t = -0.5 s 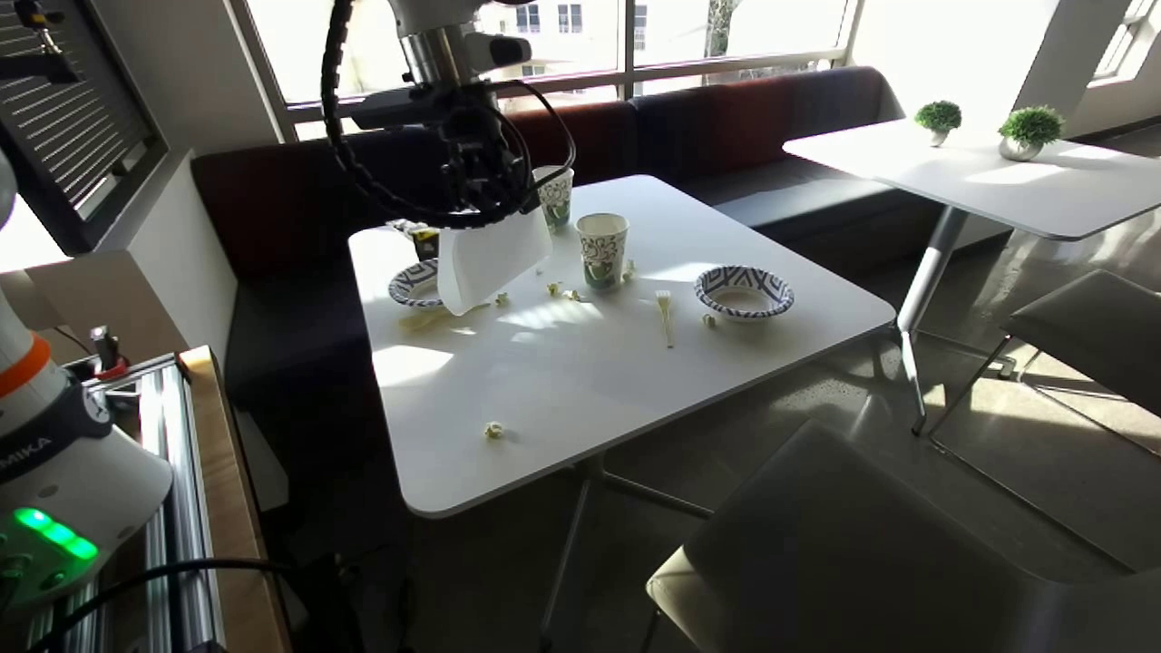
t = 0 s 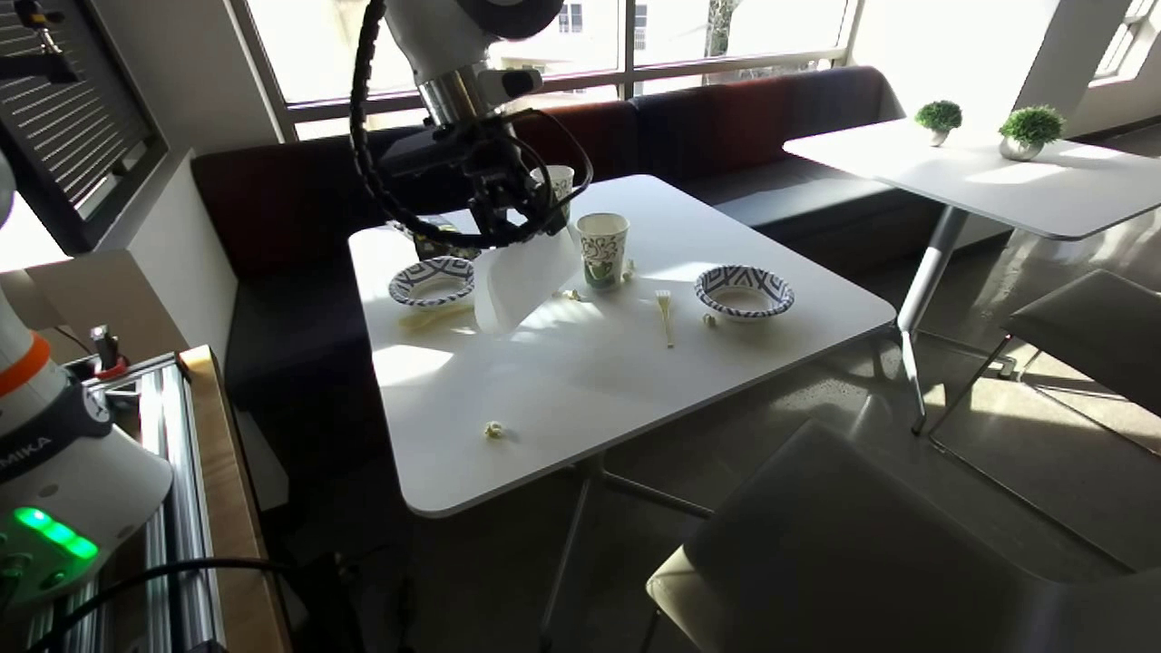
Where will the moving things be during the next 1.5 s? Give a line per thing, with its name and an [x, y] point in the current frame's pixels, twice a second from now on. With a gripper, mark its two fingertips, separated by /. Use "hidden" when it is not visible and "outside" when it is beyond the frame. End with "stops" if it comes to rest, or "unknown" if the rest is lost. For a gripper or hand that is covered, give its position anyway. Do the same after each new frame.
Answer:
white paper napkin: [524, 274] [529, 316] [542, 333] [555, 346]
gripper: [533, 259]/[533, 259] [537, 292]/[537, 292] [541, 309]/[528, 308] [552, 265]/[511, 260]

